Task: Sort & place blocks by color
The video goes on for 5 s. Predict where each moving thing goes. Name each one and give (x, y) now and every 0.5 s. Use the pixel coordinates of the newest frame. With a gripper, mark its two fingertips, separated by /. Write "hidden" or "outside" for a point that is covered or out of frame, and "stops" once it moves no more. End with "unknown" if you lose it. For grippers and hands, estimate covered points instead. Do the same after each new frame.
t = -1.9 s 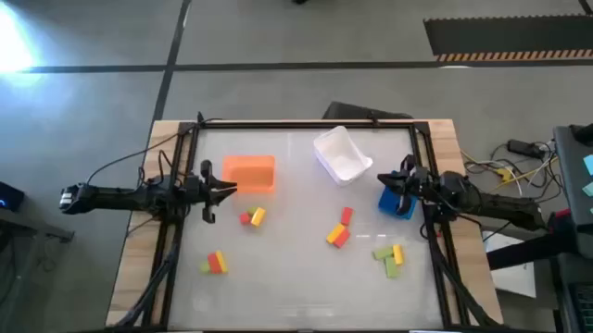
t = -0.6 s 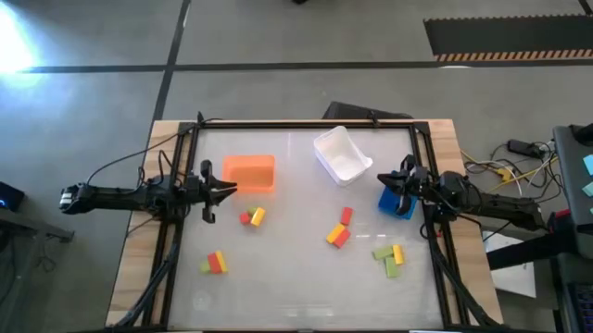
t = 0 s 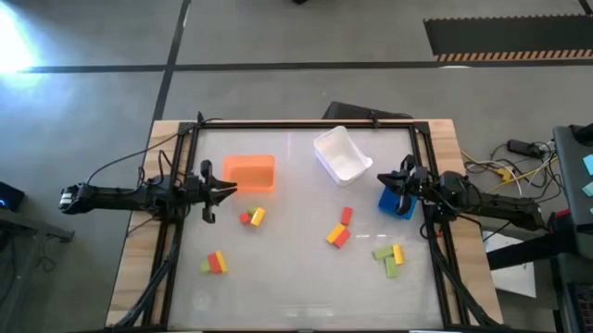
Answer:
robot's left gripper: (238, 188)/(238, 190) (238, 188)/(238, 190) (238, 188)/(238, 190) (229, 179)/(230, 181) (223, 174)/(223, 177) (223, 174)/(223, 177) (216, 166)/(217, 169) (227, 171)/(227, 173) stops
robot's right gripper: (373, 180)/(373, 180) (373, 180)/(373, 180) (373, 180)/(373, 180) (373, 180)/(373, 180) (380, 171)/(380, 171) (385, 167)/(385, 167) (384, 163)/(384, 163) (370, 161)/(370, 161) (364, 164)/(364, 164) (362, 170)/(362, 170) (356, 175)/(356, 174)

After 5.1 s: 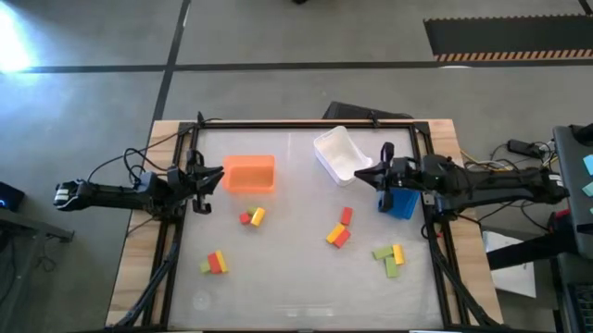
robot's right gripper: (353, 174)/(353, 174) (346, 191)/(346, 191) (346, 206)/(346, 206) (346, 212)/(346, 212) (345, 212)/(345, 212) (345, 212)/(345, 212) (342, 212)/(342, 212) (342, 209)/(342, 209) (348, 210)/(347, 210) (355, 218)/(348, 209) (351, 222)/(343, 213)

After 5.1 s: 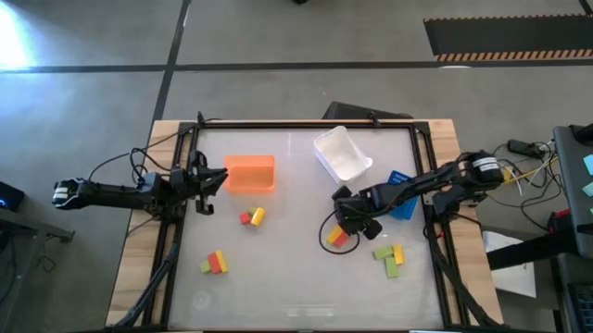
robot's right gripper: (351, 221)/(343, 212) (350, 221)/(342, 212) (350, 219)/(345, 212) (349, 218)/(346, 212) (348, 218)/(346, 212) (338, 216)/(338, 209) (324, 203)/(325, 196) (321, 180)/(324, 174) (335, 153)/(339, 148) (341, 150)/(346, 145) (340, 150)/(347, 143)

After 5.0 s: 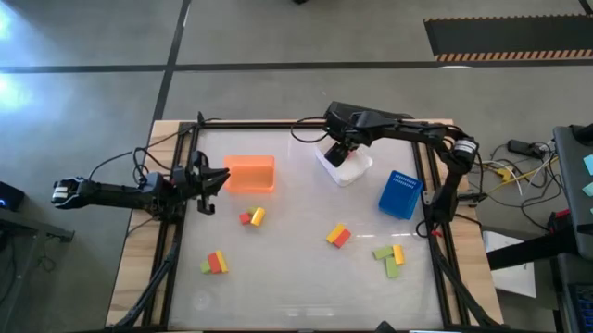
yellow block: (258, 216) (258, 216) (258, 216) (258, 216) hidden hidden hidden hidden hidden hidden (273, 221)
robot's left gripper: (233, 173)/(234, 176) (236, 170)/(236, 172) (256, 173)/(256, 175) (262, 200)/(263, 202) (262, 217)/(264, 218) (259, 223)/(261, 225) (254, 215)/(263, 222) (257, 215)/(266, 222) (265, 217)/(273, 224) (265, 221)/(271, 227) (271, 225)/(274, 230)
robot's right gripper: (340, 150)/(347, 143) (330, 171)/(334, 163) (334, 179)/(336, 174) (341, 179)/(342, 175) stops

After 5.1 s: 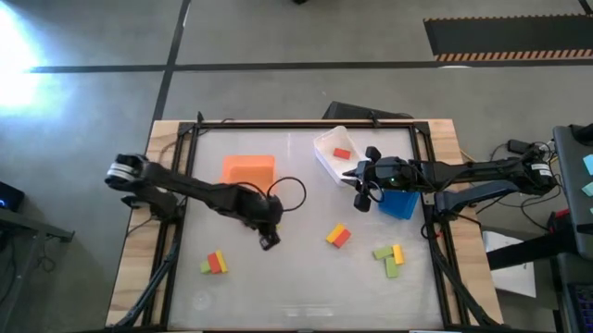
yellow block: (273, 221) hidden hidden hidden hidden (256, 181) stops
robot's left gripper: (273, 225)/(275, 231) (257, 180)/(259, 187) (254, 172)/(254, 178) (251, 170)/(252, 177) (252, 170)/(254, 178) (258, 172)/(259, 184) (270, 158)/(270, 166) (251, 169)/(251, 170) (245, 178)/(245, 178) (244, 179)/(244, 179) (240, 179)/(240, 179)

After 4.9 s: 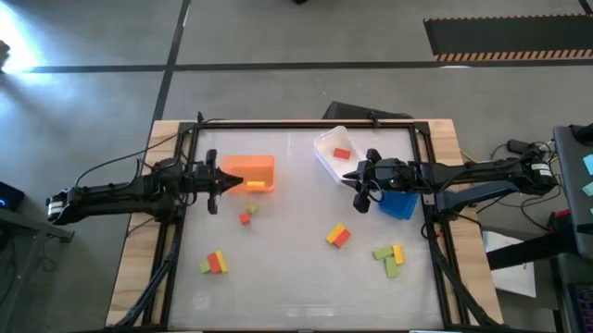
robot's left gripper: (242, 179)/(242, 179) (232, 184)/(232, 184) (232, 187)/(232, 187) (232, 196)/(232, 196) stops
robot's right gripper: (342, 181)/(343, 178) (341, 181)/(342, 179) (341, 181)/(342, 178) (341, 181)/(341, 178) (338, 189)/(339, 186) (337, 207)/(337, 203) (344, 221)/(344, 218) (350, 235)/(349, 232) (347, 240)/(343, 229) (347, 243)/(344, 234) (346, 243)/(343, 235)

